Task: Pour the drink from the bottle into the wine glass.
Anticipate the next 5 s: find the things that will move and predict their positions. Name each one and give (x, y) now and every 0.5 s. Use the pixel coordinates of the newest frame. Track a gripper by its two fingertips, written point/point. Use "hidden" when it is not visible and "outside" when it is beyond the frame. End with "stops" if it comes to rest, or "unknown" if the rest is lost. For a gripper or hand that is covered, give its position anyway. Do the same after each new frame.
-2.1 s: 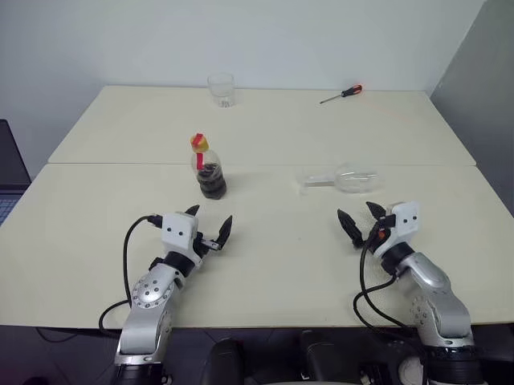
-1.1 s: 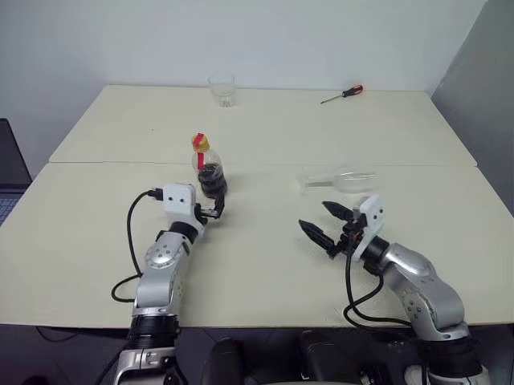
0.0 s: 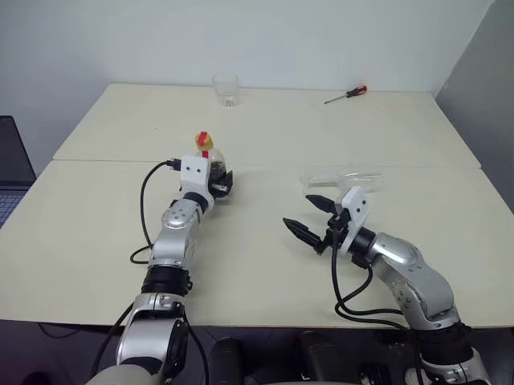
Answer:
plastic bottle of dark drink: (212, 170) (217, 170) (220, 170) (233, 184) (248, 198) (256, 206) (260, 209) stops
yellow bottle cap with red tape: (204, 140) (211, 140) (214, 143) (227, 156) (243, 172) (254, 178) (259, 181) stops
left gripper: (197, 168)/(232, 171) (205, 168)/(230, 171) (208, 170)/(233, 172) (222, 182)/(247, 187) (238, 196)/(263, 204) (247, 203)/(272, 211) (251, 205)/(275, 214) stops
right gripper: (283, 218)/(305, 196) (284, 217)/(306, 195) (284, 211)/(307, 188) (279, 198)/(303, 174) (273, 185)/(295, 157) (260, 182)/(284, 155) (255, 186)/(279, 161) (249, 188)/(273, 164) (251, 186)/(264, 174) (246, 185)/(266, 165) (246, 185)/(264, 166)

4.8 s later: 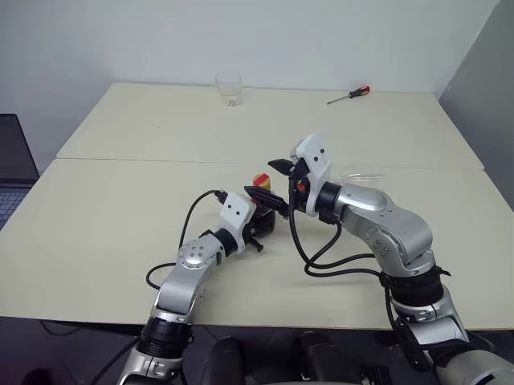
right gripper: (244, 187)/(268, 163) (249, 181)/(259, 170) (248, 184)/(254, 171) (245, 189)/(245, 174) (264, 191)/(271, 158) (256, 166)/(278, 137) (242, 174)/(270, 152) (251, 178)/(279, 156) (254, 185)/(282, 162) (256, 184)/(271, 171) (258, 182)/(267, 173)

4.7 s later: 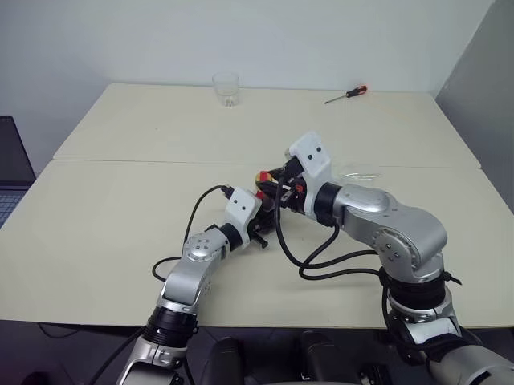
right gripper: (256, 183)/(268, 172) (259, 181)/(266, 174) (263, 179)/(265, 175) (255, 173)/(268, 152) (247, 171)/(272, 145) (250, 173)/(278, 151) (254, 176)/(282, 155) (258, 179)/(285, 159) (257, 177)/(284, 156) (252, 175)/(279, 154) (247, 172)/(274, 152)

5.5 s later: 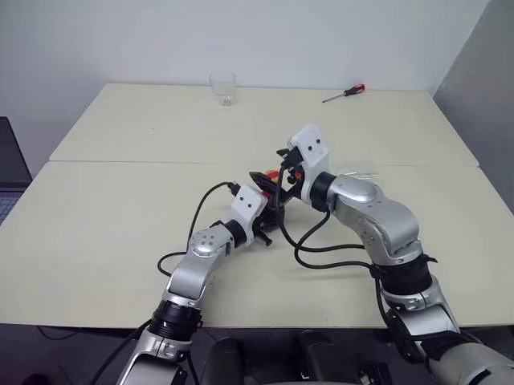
plastic bottle of dark drink: (271, 205) (272, 204) (272, 204) (272, 204) (272, 204) (272, 204) (274, 205) (276, 206) (279, 207) (279, 207) (276, 194)
yellow bottle cap with red tape: (272, 178) (275, 176) (274, 176) (274, 176) (274, 176) (274, 176) (276, 178) (279, 180) (281, 181) (280, 180) (275, 161)
left gripper: (264, 201)/(284, 211) (265, 201)/(284, 210) (265, 201)/(284, 210) (264, 201)/(284, 210) (264, 201)/(284, 210) (264, 201)/(284, 210) (266, 201)/(285, 211) (268, 202)/(288, 212) (271, 203)/(290, 213) (271, 203)/(290, 213) (269, 191)/(289, 201)
right gripper: (249, 172)/(276, 152) (263, 177)/(290, 156) (276, 187)/(303, 165) (270, 193)/(296, 170) (267, 184)/(292, 163) (263, 177)/(282, 163) (267, 180)/(277, 168) (270, 184)/(277, 170) (274, 188)/(277, 172) (276, 188)/(274, 172) (270, 168)/(270, 154)

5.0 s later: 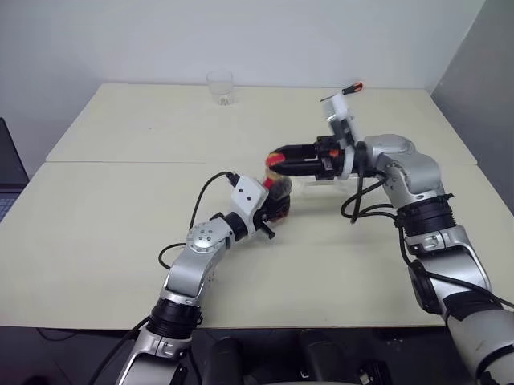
plastic bottle of dark drink: (276, 194) (271, 204) (250, 192) (221, 182) (205, 179) (195, 178) (188, 176) stops
yellow bottle cap with red tape: (275, 161) (278, 148) (361, 175) (401, 204) (418, 215) (418, 215) (418, 215) (418, 215) (418, 215) (418, 215) hidden
left gripper: (269, 191)/(289, 201) (263, 201)/(283, 211) (242, 192)/(262, 199) (212, 183)/(234, 188) (196, 180)/(218, 184) (186, 179)/(208, 182) (177, 177)/(205, 180) (173, 177)/(210, 180) (169, 189)/(207, 191) (181, 207)/(216, 214) (239, 201)/(262, 225)
right gripper: (270, 168)/(270, 154) (271, 156)/(273, 140) (353, 179)/(364, 168) (389, 205)/(406, 199) (408, 198)/(434, 198) (405, 175)/(439, 179) (391, 180)/(425, 182) (384, 176)/(418, 177) (372, 176)/(404, 176) (366, 174)/(395, 177) (346, 164)/(361, 190)

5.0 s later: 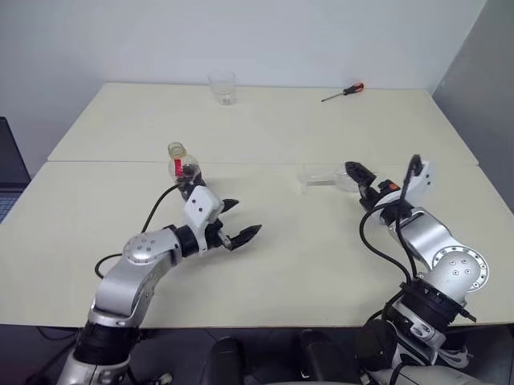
plastic bottle of dark drink: (187, 176) (175, 178) (177, 177) stops
clear wine glass: (341, 179) (330, 176) (333, 176) (333, 176) (333, 176) (334, 162) (327, 133) (278, 150) (275, 168) (281, 174) (283, 174)
left gripper: (239, 201)/(262, 225) (243, 210)/(262, 238) (240, 210)/(259, 237) (239, 209)/(259, 237) (239, 209)/(258, 236) (238, 208)/(257, 235) (239, 205)/(259, 232) (239, 205)/(259, 232) (237, 206)/(257, 232) (236, 204)/(257, 228) (234, 203)/(255, 227)
right gripper: (346, 164)/(361, 190) (342, 169)/(350, 198) (295, 176)/(308, 202) (305, 169)/(317, 196) (303, 155)/(314, 181) (313, 162)/(320, 170) (312, 150)/(320, 153) (267, 162)/(277, 163) (266, 180)/(276, 179) (268, 188)/(282, 185) (263, 200)/(289, 191)

